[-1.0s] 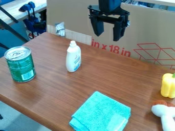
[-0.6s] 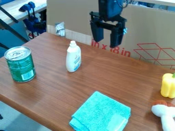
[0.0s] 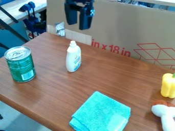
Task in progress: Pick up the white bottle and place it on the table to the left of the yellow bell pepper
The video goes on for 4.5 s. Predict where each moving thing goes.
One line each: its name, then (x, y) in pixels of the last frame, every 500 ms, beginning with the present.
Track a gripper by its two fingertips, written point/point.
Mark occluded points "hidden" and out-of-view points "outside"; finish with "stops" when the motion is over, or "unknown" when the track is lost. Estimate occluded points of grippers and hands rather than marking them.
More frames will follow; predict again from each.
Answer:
white bottle: (74, 58) (74, 58) (74, 58) (74, 58) (74, 58) (82, 54) (97, 47) (110, 45) (118, 56) (127, 67)
black robot gripper: (73, 24)/(83, 29) (66, 29)/(76, 35) (62, 33)/(72, 39) (63, 39)/(73, 44) (67, 47)/(77, 52) (77, 46)/(88, 50) (92, 40)/(102, 44) (105, 38)/(116, 42) (114, 49)/(125, 54) (123, 61)/(134, 65)

